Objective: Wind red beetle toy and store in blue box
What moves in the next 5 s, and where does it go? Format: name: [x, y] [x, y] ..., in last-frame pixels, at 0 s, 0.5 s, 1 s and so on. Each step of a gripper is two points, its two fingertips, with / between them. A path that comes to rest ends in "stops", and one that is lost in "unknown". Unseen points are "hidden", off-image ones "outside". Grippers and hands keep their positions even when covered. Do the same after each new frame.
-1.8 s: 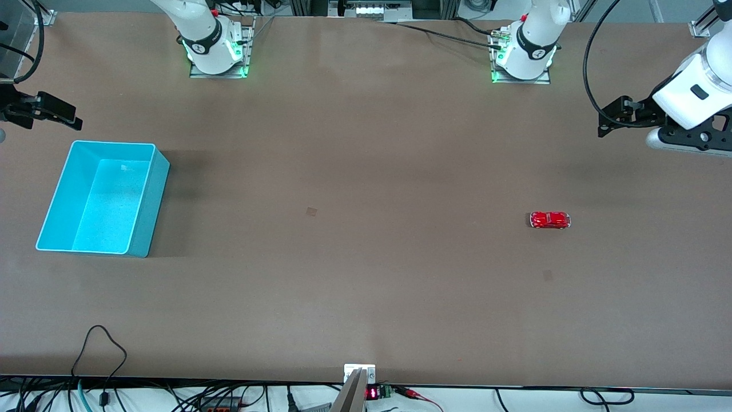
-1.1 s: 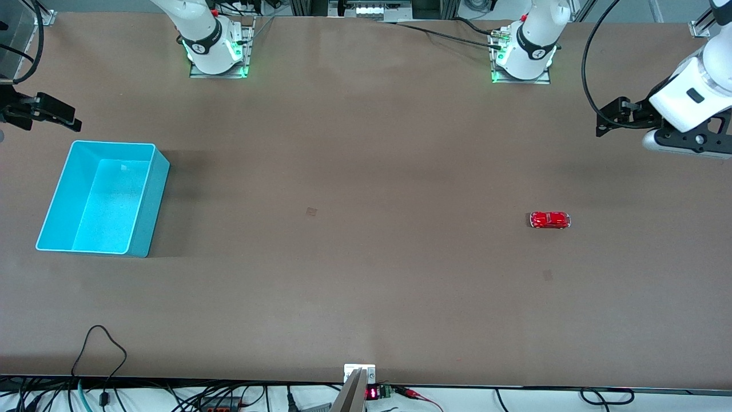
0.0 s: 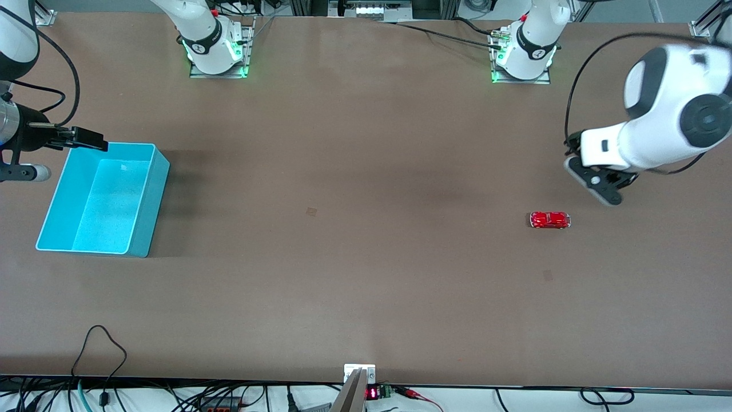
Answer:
red beetle toy car: [550, 220] [550, 220] [550, 220] [550, 220] [550, 220] [557, 220] [576, 219] [588, 219] [565, 218] [512, 216] [425, 214]
robot's left gripper: [569, 153]/[597, 178] [570, 195]/[583, 225] [555, 205]/[562, 234] [549, 204]/[555, 230] [548, 211]/[551, 224] [552, 212]/[554, 224] [581, 211]/[584, 224] [585, 211]/[587, 224] [592, 210]/[595, 223] [596, 204]/[602, 232] [601, 190]/[609, 222]

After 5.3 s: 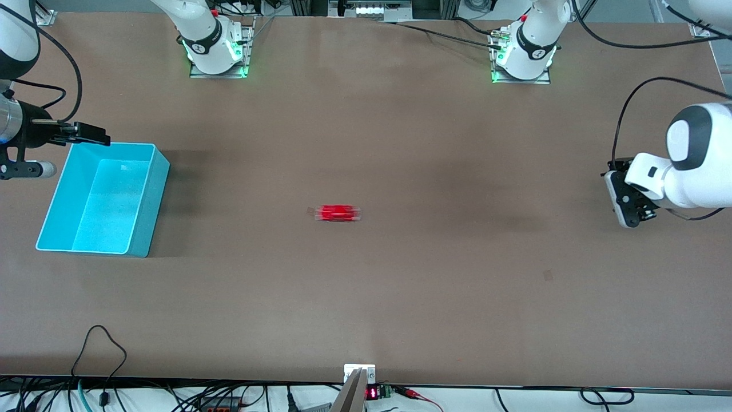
red beetle toy car: [337, 213] [228, 211] [194, 211] [181, 211] stops
robot's left gripper: [604, 175]/[615, 208] [605, 155]/[626, 186] [607, 145]/[642, 169] [608, 144]/[652, 156] [612, 153]/[657, 156] [608, 143]/[653, 145] stops
robot's right gripper: [66, 141]/[107, 141] [67, 141]/[107, 141] [74, 143]/[113, 141] [87, 148]/[124, 141] [120, 172]/[152, 158] [152, 192]/[170, 164] [159, 208]/[169, 179] [165, 216]/[175, 188] [170, 220]/[179, 193] [173, 219]/[180, 196] [176, 218]/[182, 200]

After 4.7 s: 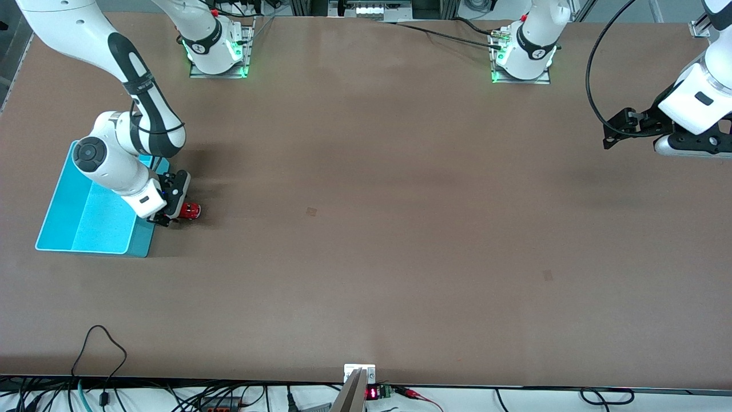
red beetle toy car: [181, 211] [181, 211] [181, 216] [131, 203] [84, 191] [103, 182] [117, 181] [127, 180] stops
robot's right gripper: [174, 220]/[182, 197] [177, 216]/[182, 203] [175, 222]/[181, 209] [140, 215]/[153, 203] [75, 189]/[91, 186] [93, 182]/[107, 185] [117, 180]/[130, 182] [116, 179]/[133, 181] [98, 183]/[128, 186] [41, 171]/[77, 175] [2, 132]/[48, 131]

